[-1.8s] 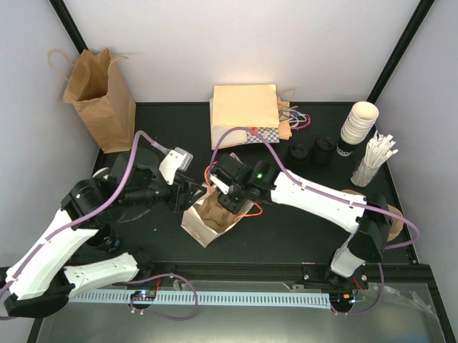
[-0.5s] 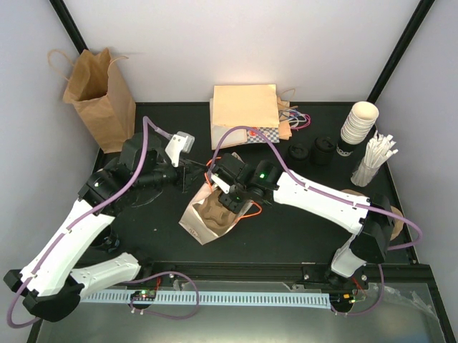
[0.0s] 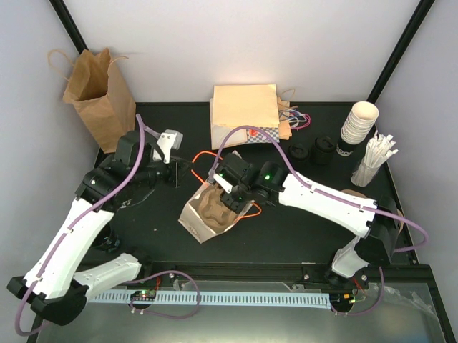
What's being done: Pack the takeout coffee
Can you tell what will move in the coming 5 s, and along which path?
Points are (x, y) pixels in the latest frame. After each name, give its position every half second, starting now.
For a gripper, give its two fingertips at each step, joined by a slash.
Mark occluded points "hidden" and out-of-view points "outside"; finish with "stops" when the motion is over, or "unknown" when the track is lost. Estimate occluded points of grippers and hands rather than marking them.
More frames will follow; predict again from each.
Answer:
white paper bag with orange handles: (215, 202) (213, 199) (213, 200) (213, 200) (210, 201) (207, 202) (204, 202) (202, 202) (202, 202) (206, 203) (211, 203)
brown pulp cup carrier: (219, 205) (218, 204) (218, 206) (217, 208) (214, 210) (211, 211) (208, 212) (207, 213) (206, 214) (209, 214) (213, 213)
robot's left gripper: (191, 165)/(191, 165) (181, 164)/(181, 164) (184, 160)/(184, 160) (176, 157)/(176, 157) (167, 159)/(167, 159) (166, 159)/(166, 159) (162, 157)/(162, 157) (154, 158)/(154, 158) (153, 159)/(153, 159) (154, 159)/(154, 159) (158, 161)/(163, 162)
robot's right gripper: (225, 200)/(230, 193) (224, 199)/(228, 192) (222, 201)/(227, 195) (221, 206)/(225, 200) (218, 209)/(222, 203) (215, 212)/(219, 206) (212, 216)/(217, 210) (211, 220)/(215, 214) (211, 221)/(216, 212) (213, 230)/(225, 210) (211, 223)/(225, 200)

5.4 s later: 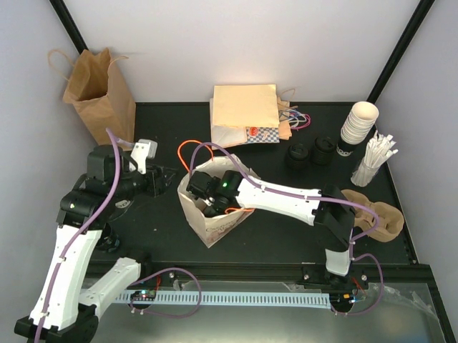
white paper bag with orange handles: (217, 201) (211, 205) (205, 209) (202, 214) (214, 221) (227, 228) (228, 229) (227, 226) (223, 216) (219, 209) (220, 203)
brown pulp cup carrier: (216, 212) (212, 214) (208, 216) (207, 218) (219, 225) (231, 230) (231, 230) (232, 228) (229, 222) (222, 218) (223, 212)
robot's left gripper: (163, 169)/(176, 172) (164, 171)/(177, 174) (157, 171)/(181, 177) (154, 172)/(179, 178) (163, 176)/(184, 183) (169, 186)/(186, 191) (181, 204)/(192, 207) (193, 210)/(198, 211) (190, 202)/(190, 202) (190, 201)/(190, 201) (189, 192)/(189, 192)
robot's right gripper: (212, 220)/(225, 198) (211, 219)/(226, 196) (211, 214)/(228, 190) (212, 208)/(230, 184) (211, 203)/(230, 179) (210, 199)/(230, 175) (208, 197)/(229, 173) (210, 197)/(231, 173) (221, 176)/(248, 155) (246, 127)/(283, 120) (248, 123)/(286, 111)

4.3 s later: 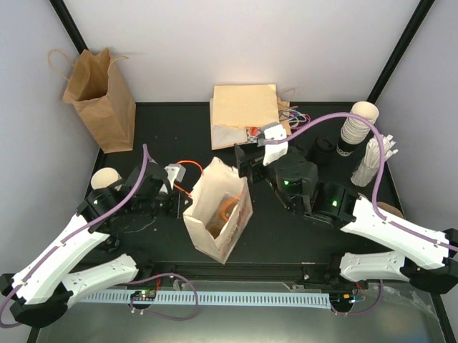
white paper bag with orange handles: (218, 211) (220, 205) (222, 199) (222, 202) (223, 209) (223, 215) (207, 191) (191, 165) (175, 140) (170, 140) (171, 140)
brown pulp cup carrier: (222, 220) (222, 214) (223, 208) (224, 207) (225, 207) (225, 208) hidden hidden hidden hidden hidden
robot's left gripper: (191, 202)/(191, 202) (189, 196)/(189, 196) (193, 186)/(193, 186) (189, 173)/(189, 173) (199, 186)/(199, 186) (204, 195)/(204, 195) (190, 177)/(190, 177) (167, 156)/(167, 156) (151, 135)/(151, 135) (145, 133)/(154, 129) (124, 137)/(150, 128)
robot's right gripper: (235, 145)/(269, 133) (255, 113)/(294, 106) (245, 169)/(274, 150) (247, 196)/(272, 179) (246, 221)/(268, 204) (248, 232)/(270, 214) (242, 185)/(269, 169) (257, 165)/(287, 152) (261, 174)/(290, 162) (262, 177)/(290, 166) (262, 178)/(290, 167)

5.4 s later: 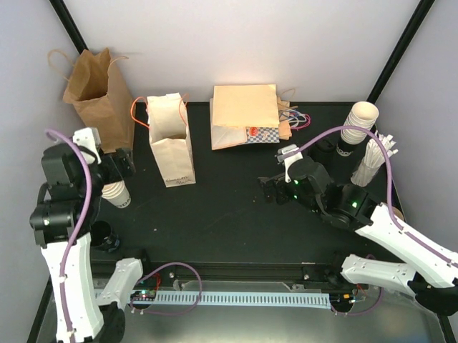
white paper cup: (109, 183) (109, 183) (109, 183) (109, 183) (108, 182) (107, 182) (106, 178) (109, 167) (137, 184) (171, 192) (205, 199)
robot's left gripper: (98, 159)/(130, 149) (104, 179)/(126, 170) (105, 179)/(121, 172) (114, 178)/(119, 175) (113, 173)/(113, 173) (109, 170)/(109, 170) (106, 166)/(106, 166) (101, 149)/(101, 149) (136, 177)/(136, 177) (157, 201)/(157, 200) (202, 203)/(202, 203)
robot's right gripper: (259, 180)/(287, 168) (252, 182)/(280, 172) (256, 197)/(282, 187) (257, 195)/(284, 185) (257, 195)/(284, 185) (257, 196)/(283, 185) (256, 196)/(282, 186) (258, 197)/(284, 187) (256, 196)/(282, 186) (256, 195)/(283, 186) (269, 186)/(297, 182)

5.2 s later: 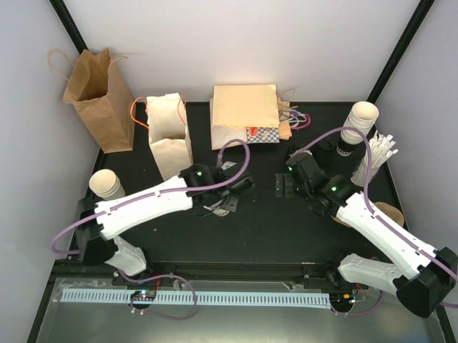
white paper cup: (220, 203) (231, 204) (235, 205) stops
robot's left gripper: (225, 197)/(225, 197) (242, 198)/(243, 199) (242, 199)/(250, 203) (232, 186)/(259, 199) (208, 183)/(235, 193) (200, 188)/(226, 195) (197, 193)/(222, 201) (193, 197)/(217, 205) (192, 202)/(215, 210) (192, 205)/(215, 214) (191, 207)/(214, 215)
robot's right gripper: (277, 182)/(305, 180) (288, 181)/(317, 183) (289, 181)/(317, 183) (289, 182)/(318, 183) (289, 182)/(318, 183) (285, 181)/(314, 183) (287, 178)/(315, 179) (297, 169)/(325, 174) (288, 150)/(314, 156) (284, 150)/(309, 155) (283, 149)/(308, 153)

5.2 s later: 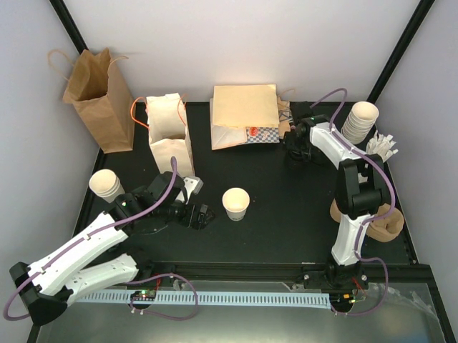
black cup lid: (298, 152) (298, 152) (298, 152) (298, 152) (299, 151) (294, 157) (284, 168) (274, 179) (260, 194) (246, 204) (238, 202)
robot's left gripper: (191, 207)/(214, 215) (191, 207)/(214, 214) (191, 206)/(214, 214) (190, 206)/(213, 214) (190, 206)/(213, 214) (191, 206)/(214, 214) (191, 207)/(214, 214) (195, 203)/(218, 210) (197, 199)/(219, 203) (195, 198)/(213, 197) (198, 199)/(213, 197)
robot's right gripper: (288, 148)/(310, 152) (289, 145)/(310, 149) (290, 146)/(309, 150) (291, 146)/(308, 150) (292, 145)/(309, 149) (293, 145)/(310, 148) (292, 142)/(309, 146) (268, 168)/(287, 166) (247, 194)/(264, 187) (235, 204)/(252, 193) (229, 200)/(245, 189)

